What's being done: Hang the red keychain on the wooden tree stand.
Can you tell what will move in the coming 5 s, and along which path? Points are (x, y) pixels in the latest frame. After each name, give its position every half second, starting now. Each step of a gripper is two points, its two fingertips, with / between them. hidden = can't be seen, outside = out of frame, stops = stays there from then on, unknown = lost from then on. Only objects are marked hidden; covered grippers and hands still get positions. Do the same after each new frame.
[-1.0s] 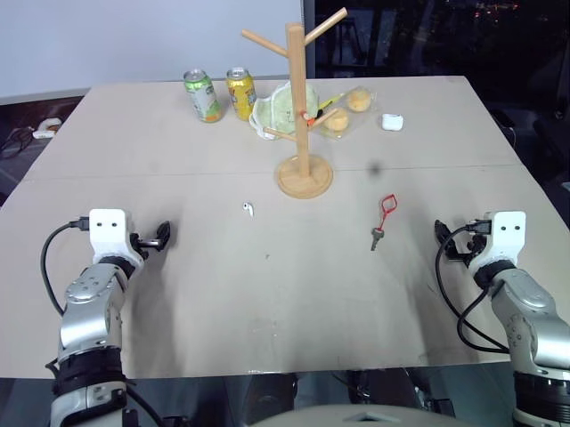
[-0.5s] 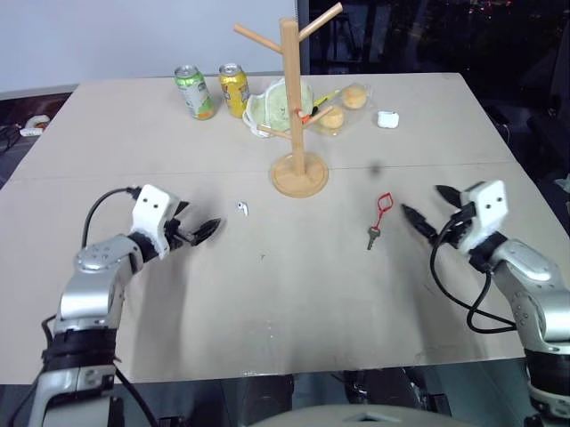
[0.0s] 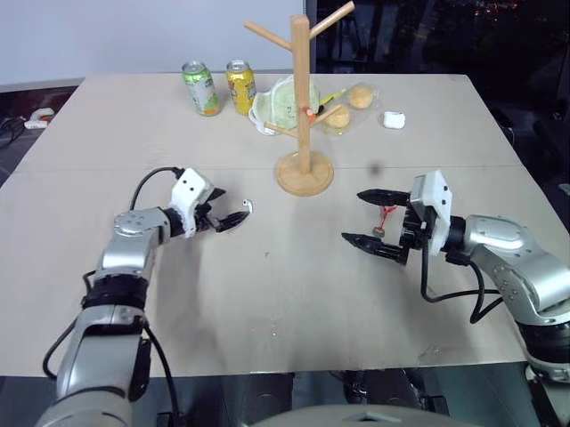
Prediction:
white earbud: (248, 206) (252, 203) (187, 193) (122, 183) (87, 213) hidden hidden hidden hidden hidden hidden
red keychain with key: (383, 222) (385, 222) (380, 221) (375, 219) hidden hidden (378, 219) (377, 216) (375, 212) (349, 193) (315, 112)
left gripper: (249, 213)/(226, 191) (257, 206)/(242, 191) (191, 196)/(181, 187) (124, 185)/(119, 183) (111, 207)/(75, 213) (180, 214)/(150, 202) (262, 223)/(247, 189) (280, 226)/(271, 184) (283, 221)/(273, 177) (266, 193)/(249, 156) (256, 159)/(230, 131)
right gripper: (341, 234)/(356, 195) (341, 239)/(355, 200) (329, 235)/(342, 191) (316, 230)/(328, 181) (309, 230)/(319, 181) (331, 227)/(353, 196) (357, 222)/(394, 212) (368, 216)/(393, 212) (375, 210)/(381, 207) (350, 194)/(355, 189) (315, 112)/(321, 106)

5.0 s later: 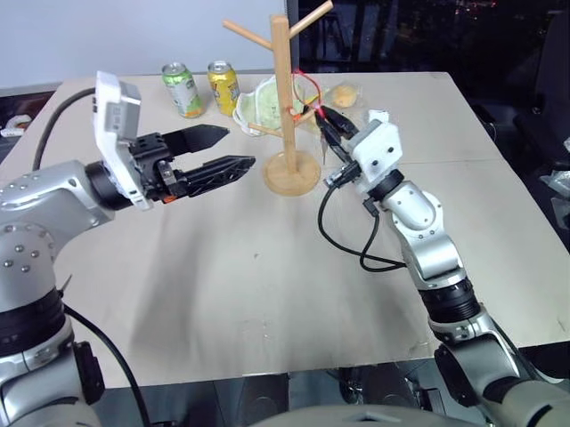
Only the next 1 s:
red keychain with key: (315, 112) (297, 123) (300, 128)
right gripper: (315, 112)/(321, 106) (298, 126)/(303, 121) (301, 130)/(306, 126)

